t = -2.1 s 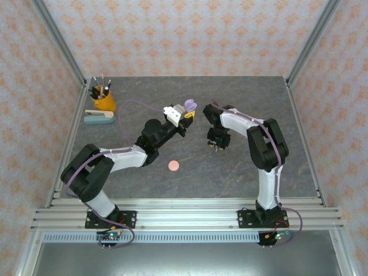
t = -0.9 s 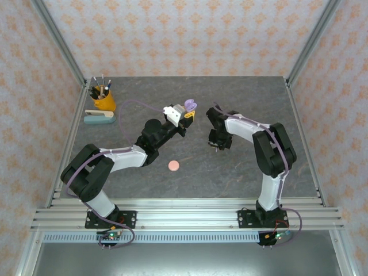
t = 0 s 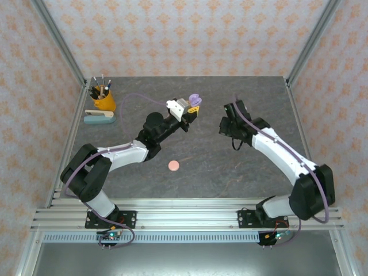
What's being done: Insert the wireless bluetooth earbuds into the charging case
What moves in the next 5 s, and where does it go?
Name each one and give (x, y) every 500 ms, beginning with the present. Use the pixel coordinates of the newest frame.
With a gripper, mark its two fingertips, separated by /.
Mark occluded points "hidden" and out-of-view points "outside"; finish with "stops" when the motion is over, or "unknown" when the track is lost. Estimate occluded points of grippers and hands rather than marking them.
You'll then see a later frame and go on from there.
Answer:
purple charging case: (195, 100) (199, 101) (203, 101) stops
robot's left gripper: (195, 104)/(197, 106) (198, 104)/(201, 107) (203, 104)/(205, 107) stops
robot's right gripper: (225, 127)/(227, 128) (231, 99)/(234, 100) (218, 93)/(221, 93) (209, 92)/(212, 92) (207, 94)/(209, 94) (207, 97)/(208, 96) (206, 98)/(208, 98) (205, 103)/(207, 102) (202, 100)/(211, 99) (240, 91)/(251, 97) (238, 123)/(247, 128)

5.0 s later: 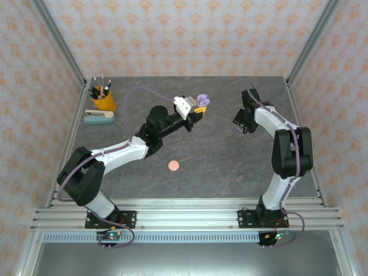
purple charging case: (202, 101) (202, 101) (202, 101) (202, 101) (202, 100) (202, 100) (202, 99) (202, 99) (202, 99) (204, 98) (210, 93)
purple earbud: (204, 102) (204, 102) (204, 102) (204, 102) (204, 102) (204, 102) (204, 101) (204, 101) (204, 101) (206, 99) (212, 95)
robot's left gripper: (202, 104)/(205, 107) (202, 104)/(205, 107) (202, 104)/(205, 107) (202, 104)/(205, 107) (202, 104)/(204, 107) (202, 104)/(204, 106) (202, 103)/(204, 106) (202, 103)/(204, 106) (202, 103)/(204, 106) (202, 103)/(205, 105) (210, 98)/(212, 101)
robot's right gripper: (238, 122)/(247, 128) (234, 122)/(242, 126) (232, 126)/(240, 130) (232, 127)/(239, 132) (235, 126)/(242, 130) (235, 129)/(241, 132) (236, 129)/(240, 131) (237, 129)/(239, 130) (238, 132)/(240, 133) (242, 110)/(244, 111) (244, 82)/(246, 83)

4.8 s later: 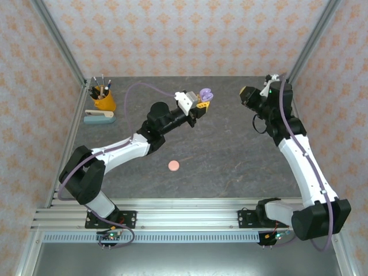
purple charging case: (206, 95) (217, 91) (219, 91) (219, 91) (219, 91) (219, 91) (219, 91) (219, 92) (220, 96) (220, 102) (221, 109)
purple earbud: (208, 97) (219, 93) (221, 93) (221, 93) (220, 93) (220, 93) hidden hidden hidden hidden (223, 110)
robot's left gripper: (206, 99)/(208, 101) (217, 95)/(219, 98) (219, 94)/(221, 97) (219, 95)/(221, 98) (219, 95)/(221, 98) (219, 95)/(221, 98) (219, 96)/(221, 99) (219, 97)/(221, 100) (218, 99)/(220, 102) (217, 108)/(219, 110) (219, 111)/(221, 114)
robot's right gripper: (244, 91)/(245, 92) (240, 77)/(241, 78) (229, 81)/(231, 81) (225, 85)/(226, 85) (224, 87)/(225, 87) (224, 88)/(225, 88) (223, 90)/(225, 90) (221, 90)/(227, 91) (231, 79)/(240, 83) (224, 83)/(232, 86) (220, 99)/(225, 100)

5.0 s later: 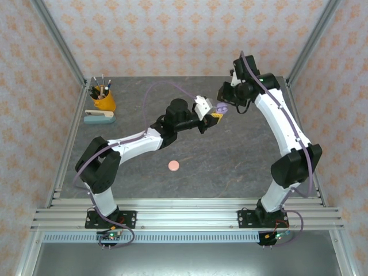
purple charging case: (221, 109) (226, 106) (228, 116) hidden (219, 132) (219, 132) hidden (219, 132) stops
robot's left gripper: (219, 111)/(221, 114) (223, 109)/(225, 111) (225, 124)/(227, 125) (219, 134)/(223, 133) (211, 134)/(223, 133) (184, 114)/(203, 113) (140, 116)/(162, 114) (114, 122)/(134, 112) (106, 124)/(124, 111) (108, 128)/(126, 115) (109, 128)/(127, 115)
robot's right gripper: (220, 98)/(225, 100) (241, 106)/(248, 110) (244, 120)/(249, 124) (242, 122)/(248, 127) (237, 120)/(244, 126) (229, 122)/(238, 129) (198, 141)/(213, 144) (168, 157)/(187, 158) (166, 163)/(183, 163) (169, 165)/(184, 165) (169, 165)/(180, 166)

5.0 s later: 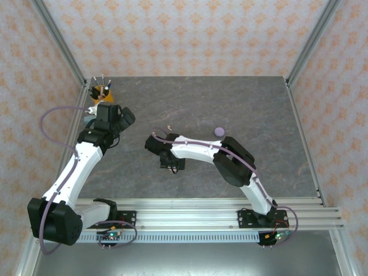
pink charging case: (174, 166) (187, 159) (200, 153) (202, 147) (198, 145) (198, 144) (198, 144) (198, 145) (199, 147) stops
robot's left gripper: (109, 128)/(127, 115) (115, 130)/(132, 117) (140, 134)/(157, 124) (164, 140)/(177, 131) (173, 142)/(185, 134) (164, 137)/(178, 129) (155, 135)/(171, 124) stops
robot's right gripper: (169, 165)/(180, 166) (187, 160)/(195, 162) (201, 150)/(209, 153) (201, 144)/(207, 149) (198, 139)/(204, 145) (197, 137)/(208, 149) (193, 134)/(202, 148) (195, 139)/(203, 151) (198, 145)/(204, 151) (197, 147)/(207, 150) (197, 147)/(209, 150)

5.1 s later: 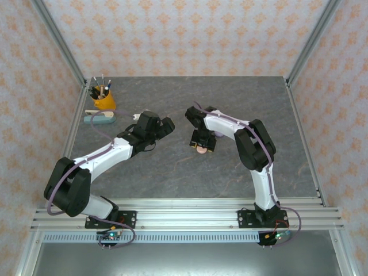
pink charging case: (202, 148) (202, 148) (202, 148) (202, 149) (202, 149) (202, 149) (202, 149) (202, 149) (201, 146) (199, 141) (196, 136)
robot's left gripper: (154, 135)/(170, 125) (154, 135)/(170, 125) (154, 135)/(170, 125) (155, 135)/(171, 125) (155, 135)/(171, 126) (155, 136)/(171, 126) (156, 136)/(172, 126) (157, 136)/(173, 126) (159, 137)/(175, 128) (162, 143)/(177, 136) (169, 143)/(182, 138)
robot's right gripper: (197, 147)/(209, 150) (198, 147)/(208, 151) (196, 147)/(208, 151) (197, 149)/(209, 155) (199, 147)/(209, 153) (198, 147)/(209, 154) (198, 147)/(208, 155) (198, 148)/(207, 154) (198, 146)/(205, 151) (196, 139)/(203, 143) (194, 134)/(199, 140)

